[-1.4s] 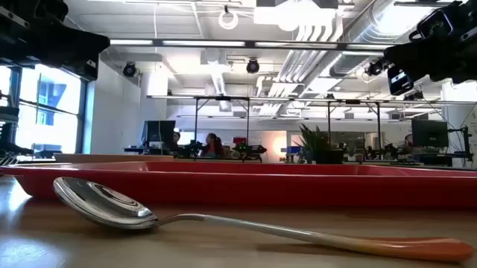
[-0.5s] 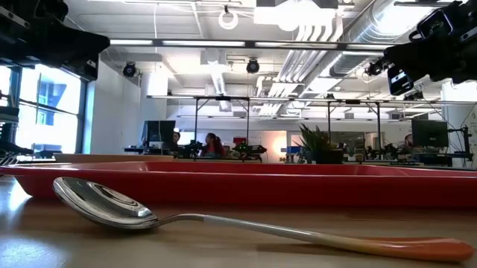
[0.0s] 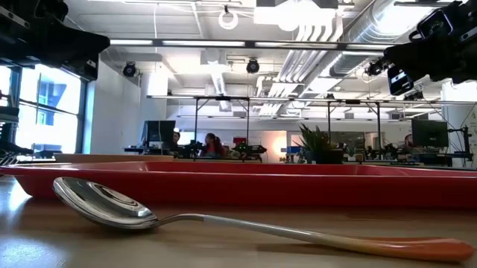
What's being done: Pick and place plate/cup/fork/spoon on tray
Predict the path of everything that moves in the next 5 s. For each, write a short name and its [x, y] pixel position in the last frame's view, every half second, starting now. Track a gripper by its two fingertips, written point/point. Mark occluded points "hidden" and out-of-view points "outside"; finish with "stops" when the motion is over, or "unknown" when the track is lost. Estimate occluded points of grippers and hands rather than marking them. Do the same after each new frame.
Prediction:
robot's left gripper: [109, 42]/[109, 42] [109, 42]/[109, 42] [109, 42]/[109, 42] [116, 41]/[116, 41] [117, 28]/[117, 28] [122, 28]/[122, 28] [125, 49]/[125, 49] [125, 55]/[125, 55] [122, 58]/[122, 58] [110, 32]/[115, 29] outside
robot's right gripper: [384, 55]/[384, 55] [384, 55]/[384, 55] [384, 55]/[384, 55] [384, 55]/[384, 55] [384, 55]/[384, 55] [365, 58]/[365, 59] [359, 86]/[359, 88] [352, 118]/[355, 124] [349, 106]/[355, 110] [383, 90]/[392, 93] [415, 91]/[421, 92]

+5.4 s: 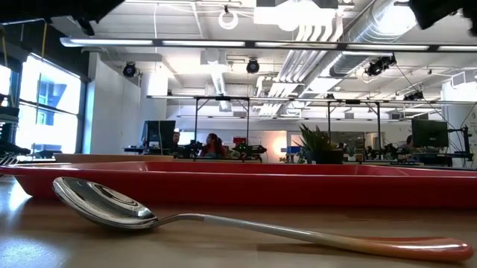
orange textured cup: hidden hidden hidden hidden hidden [465, 40] [391, 81] [338, 121] [345, 138] [351, 141] [351, 141]
robot's left gripper: outside [144, 3]/outside [138, 3]/outside [137, 2]/outside outside outside outside [139, 11]/[135, 2] [139, 32]/[137, 22] [138, 43]/[137, 34] [134, 69]/[135, 62]
robot's right gripper: outside outside outside outside outside outside [346, 72]/[346, 72] [345, 111]/[345, 111] [356, 132]/[356, 132] [347, 129]/[348, 129] [321, 79]/[326, 81]

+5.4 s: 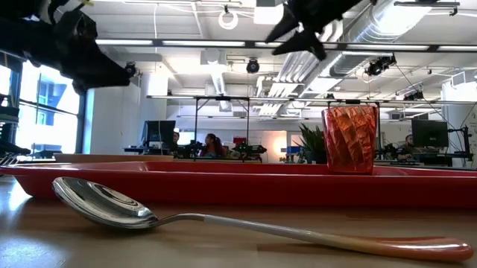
pink plate: [113, 161] [113, 161] [113, 161] [113, 161] [113, 161] [116, 158] [144, 154] [165, 155] [169, 154] [170, 143] [199, 129]
robot's left gripper: [129, 84]/[130, 78] [124, 102]/[127, 100] [118, 94]/[121, 92] [126, 79]/[129, 77] [124, 83]/[127, 82] [122, 84]/[126, 83] [122, 84]/[125, 83] [124, 77]/[128, 76] stops
robot's right gripper: [264, 45]/[270, 55] [210, 76]/[219, 81] [156, 125]/[166, 130] [128, 136]/[137, 134] [112, 149]/[122, 143] [132, 158]/[145, 154] [142, 164]/[147, 162] [145, 161]/[145, 161] [140, 154]/[140, 154] [138, 131]/[138, 131] [183, 125]/[183, 125]

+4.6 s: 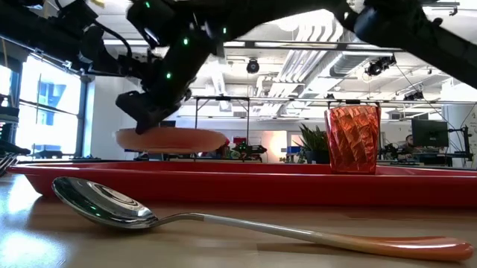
orange textured cup: [353, 141] [353, 141] [353, 141] [353, 141] [353, 141] [353, 141] [353, 141] [356, 141] [363, 141] stops
pink plate: [171, 141] [206, 126] [223, 111] [217, 118] [215, 136] [229, 134] [248, 143] [264, 159] [265, 163] stops
robot's right gripper: [142, 131]/[142, 131] [185, 126]/[185, 126] [182, 112]/[182, 112] [168, 112]/[168, 112] [156, 122]/[156, 122] [158, 94]/[158, 94] [165, 146]/[165, 146] [206, 159]/[208, 158] [145, 33]/[168, 37] [136, 23]/[145, 32] [257, 12]/[256, 29]

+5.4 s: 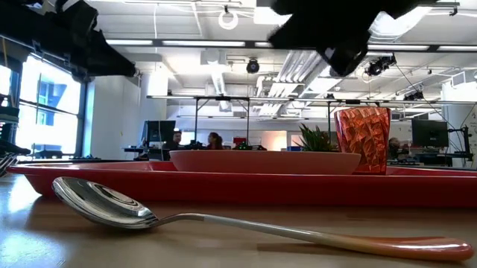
metal spoon with orange handle: [257, 221] [257, 221] [257, 221] [257, 221] [257, 221] [242, 218] [221, 215] [197, 138] [239, 33] [233, 44] [234, 45]
robot's left gripper: [131, 72]/[133, 68] [130, 75]/[132, 72] [130, 74]/[132, 70] [133, 68]/[134, 65] [131, 75]/[132, 71] [136, 66]/[136, 61] [135, 75]/[135, 69] [129, 89]/[129, 83] [144, 57]/[143, 48] [185, 31]/[183, 12] [199, 34]/[203, 18]
robot's right gripper: [269, 20]/[267, 45] [183, 74]/[188, 106] [183, 128]/[192, 145] [108, 93]/[107, 90] [147, 128]/[146, 131] [203, 209]/[206, 195] [249, 240]/[248, 237] [192, 142]/[192, 142] [235, 27]/[235, 27] [234, 49]/[234, 49] [234, 52]/[234, 52]

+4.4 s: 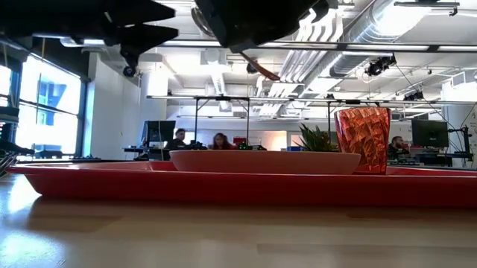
metal spoon with orange handle: [233, 44] [234, 45] [234, 46] [202, 74] [171, 102] [148, 140] [142, 163] [143, 169] stops
robot's left gripper: [180, 31]/[177, 14] [197, 31]/[200, 14] [211, 35]/[214, 26] [205, 40]/[205, 40] [188, 69]/[188, 68] [177, 119]/[177, 119] [174, 156]/[173, 154] [166, 156]/[164, 155] [103, 131]/[103, 129] [55, 123]/[52, 119] [24, 145]/[17, 145]
robot's right gripper: [234, 48]/[234, 48] [234, 52]/[234, 52] [234, 52]/[234, 52] [228, 56]/[235, 54] [218, 69]/[228, 66] [215, 78]/[224, 76] [214, 81]/[224, 78] [213, 84]/[223, 82] [215, 99]/[225, 99] [214, 94]/[225, 95] [186, 80]/[199, 85]

